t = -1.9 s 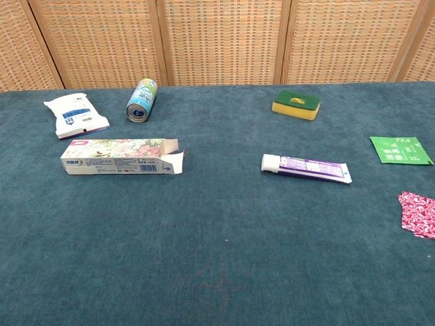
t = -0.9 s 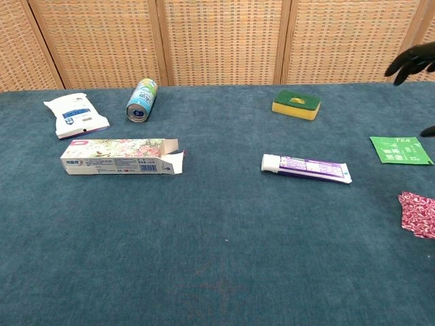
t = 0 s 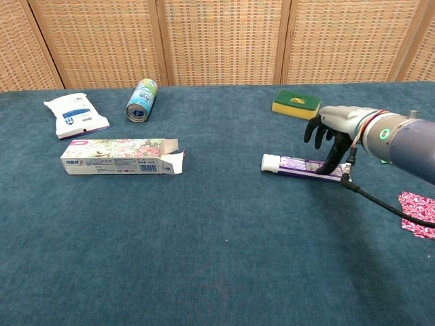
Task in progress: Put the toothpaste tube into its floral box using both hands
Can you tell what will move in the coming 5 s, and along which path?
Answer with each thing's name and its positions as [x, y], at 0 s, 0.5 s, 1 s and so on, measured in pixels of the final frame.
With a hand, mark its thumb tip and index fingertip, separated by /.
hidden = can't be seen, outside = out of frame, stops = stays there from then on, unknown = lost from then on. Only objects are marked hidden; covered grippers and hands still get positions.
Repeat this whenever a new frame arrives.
purple and white toothpaste tube: [307, 168] [307, 168] [308, 168] [314, 164] [332, 142] [356, 129] [378, 120] [391, 113] [396, 98] [355, 87] [338, 79]
floral toothpaste box: [121, 157] [121, 157] [121, 157] [121, 157] [121, 157] [121, 157] [121, 157] [124, 153] [140, 133] [175, 102] [198, 98]
left robot hand: outside outside outside outside outside [41, 142]/[76, 69] [97, 170]/[130, 117] [121, 173]/[144, 135] [143, 149]/[160, 113] [175, 121]/[194, 81] [197, 117]/[221, 77]
right robot hand: [316, 172]/[306, 141] [311, 179]/[302, 150] [314, 178]/[307, 157] [321, 174]/[315, 156] [339, 152]/[333, 133] [364, 139]/[356, 118] [386, 130]/[378, 109] [400, 123]/[391, 102] [409, 109]/[398, 87] [366, 97]/[350, 76] [348, 86]/[333, 67]

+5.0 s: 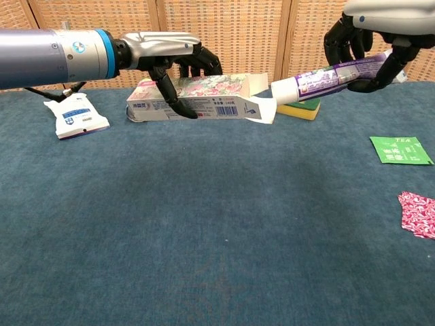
purple and white toothpaste tube: [338, 79] [346, 82] [351, 87] [353, 83] [357, 74] [361, 70] hidden hidden hidden hidden hidden
floral toothpaste box: [198, 98] [214, 100] [231, 105] [259, 104] [283, 103] [303, 101] [312, 104] [290, 104] [218, 131] [206, 149] [199, 160]
left robot hand: [197, 117]/[221, 77] [211, 117]/[237, 79] [226, 123]/[254, 85] [255, 123]/[279, 83] [280, 121]/[297, 78] [302, 118]/[308, 74] [313, 118]/[311, 76] [289, 120]/[292, 78] [218, 146]/[235, 108] [210, 159]/[235, 119] [192, 148]/[225, 94]
right robot hand: [348, 86]/[333, 67] [356, 90]/[341, 70] [360, 95]/[345, 74] [361, 94]/[347, 73] [361, 85]/[349, 65] [379, 86]/[362, 51] [415, 78]/[416, 1] outside outside outside outside

